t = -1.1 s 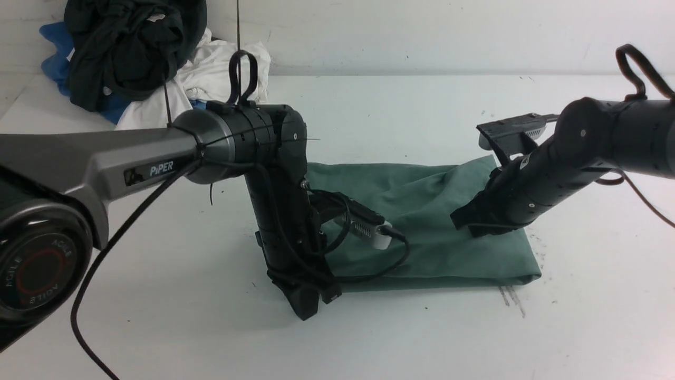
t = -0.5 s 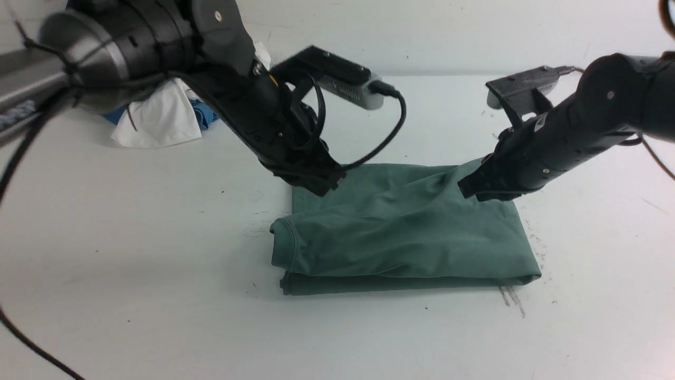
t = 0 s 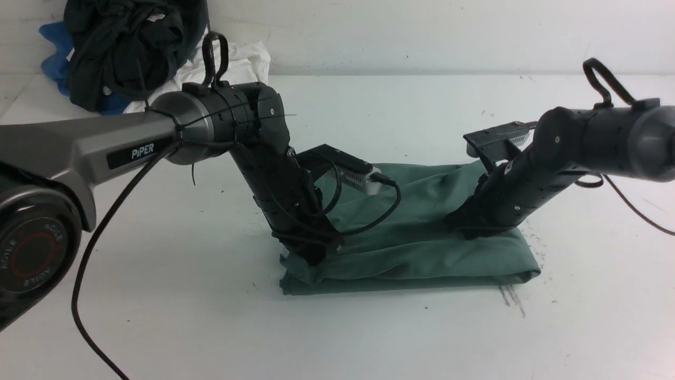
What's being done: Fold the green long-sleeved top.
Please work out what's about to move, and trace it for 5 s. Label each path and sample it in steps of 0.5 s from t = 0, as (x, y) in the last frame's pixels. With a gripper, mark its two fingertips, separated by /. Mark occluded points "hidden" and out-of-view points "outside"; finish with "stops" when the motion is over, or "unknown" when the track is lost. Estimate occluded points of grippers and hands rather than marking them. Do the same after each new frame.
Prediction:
robot's left gripper: (322, 262)/(322, 262) (202, 122)/(202, 122) outside outside outside outside outside outside outside outside (12, 372)/(12, 372)
robot's right gripper: (467, 232)/(467, 232) (543, 34)/(543, 34) outside outside outside outside outside outside stops

